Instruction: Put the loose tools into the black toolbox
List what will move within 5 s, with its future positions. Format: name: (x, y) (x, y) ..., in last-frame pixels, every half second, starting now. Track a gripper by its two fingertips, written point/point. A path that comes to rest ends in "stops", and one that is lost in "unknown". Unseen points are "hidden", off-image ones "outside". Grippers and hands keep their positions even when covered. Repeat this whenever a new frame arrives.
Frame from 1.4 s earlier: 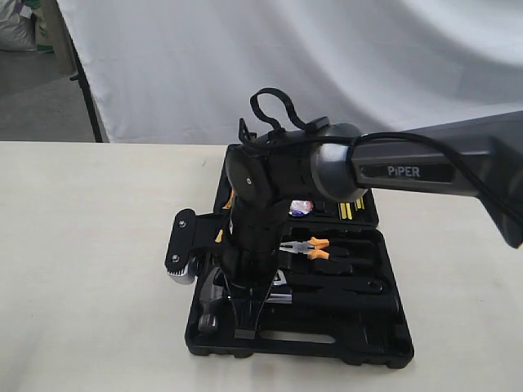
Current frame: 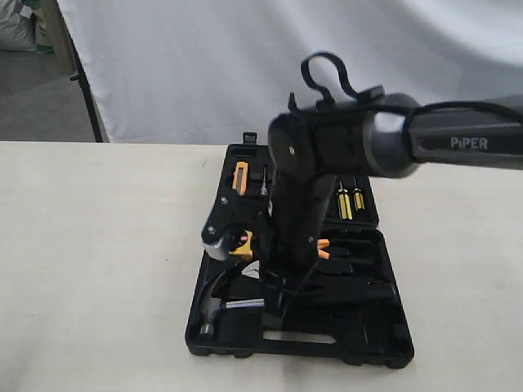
robot's right gripper: (279, 302)/(279, 301) (302, 283)/(302, 282) (264, 297)/(265, 297) (257, 305)/(257, 305) (229, 309)/(230, 308) (246, 276)/(246, 276) (288, 299)/(288, 298) (291, 300)/(292, 300) (312, 186)/(313, 186) (394, 239)/(394, 239) (444, 340)/(444, 339)

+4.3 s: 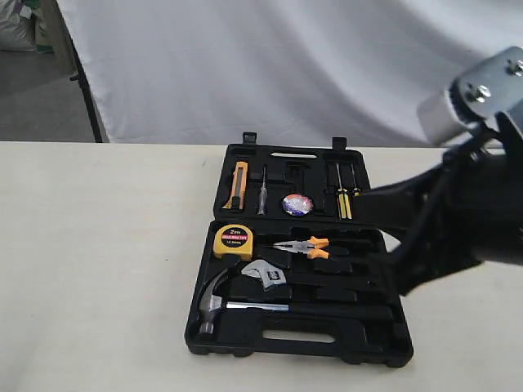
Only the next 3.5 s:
robot's right gripper: (364, 207)/(365, 207) (423, 313)/(424, 313) (472, 342)/(473, 342) outside outside stops

